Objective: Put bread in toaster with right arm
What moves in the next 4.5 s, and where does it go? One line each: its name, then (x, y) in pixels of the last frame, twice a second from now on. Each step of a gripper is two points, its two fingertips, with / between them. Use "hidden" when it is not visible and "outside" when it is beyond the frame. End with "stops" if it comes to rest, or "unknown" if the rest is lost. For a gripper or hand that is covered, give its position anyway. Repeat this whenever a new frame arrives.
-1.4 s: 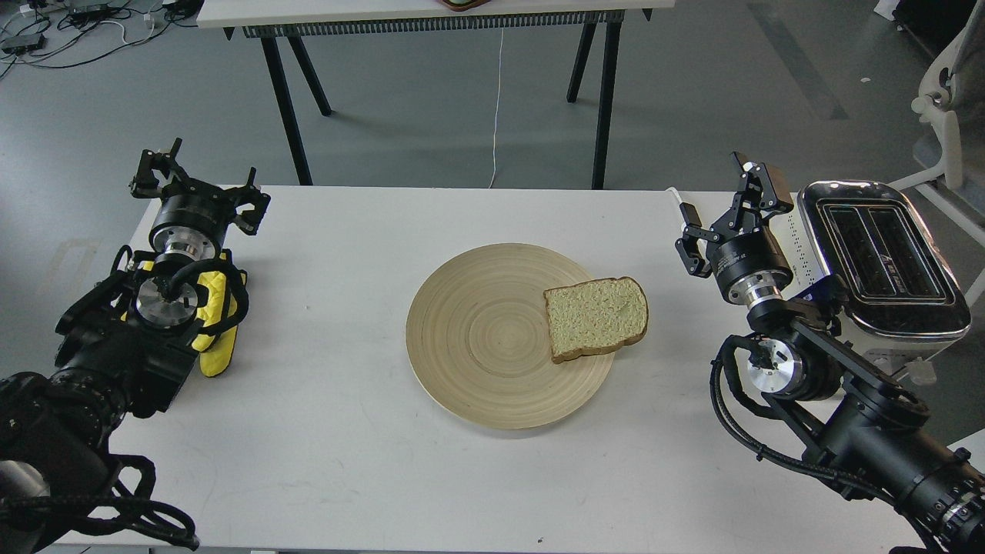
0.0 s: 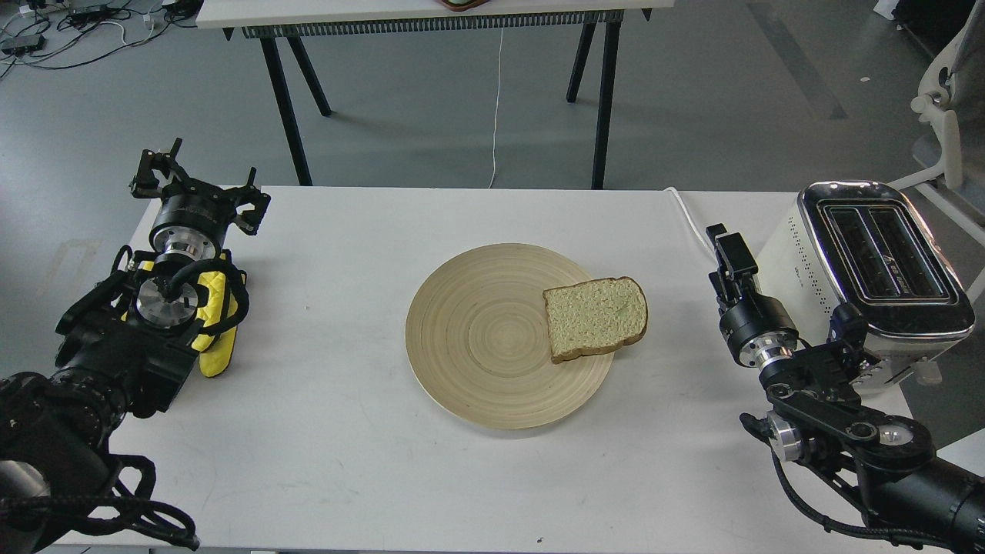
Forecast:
slice of bread: (594, 319) (594, 317) (594, 316) (654, 269) (812, 151) (906, 195) (913, 228) (883, 244) (874, 248) (874, 248)
robot's right gripper: (715, 231)/(717, 272) (640, 281)/(650, 314) (623, 308)/(626, 315) (643, 285)/(643, 286) (824, 137)/(824, 137) (971, 182)/(971, 182) (950, 212)/(965, 222) (906, 210)/(941, 235) (968, 61)/(946, 120) (763, 135)/(708, 183)

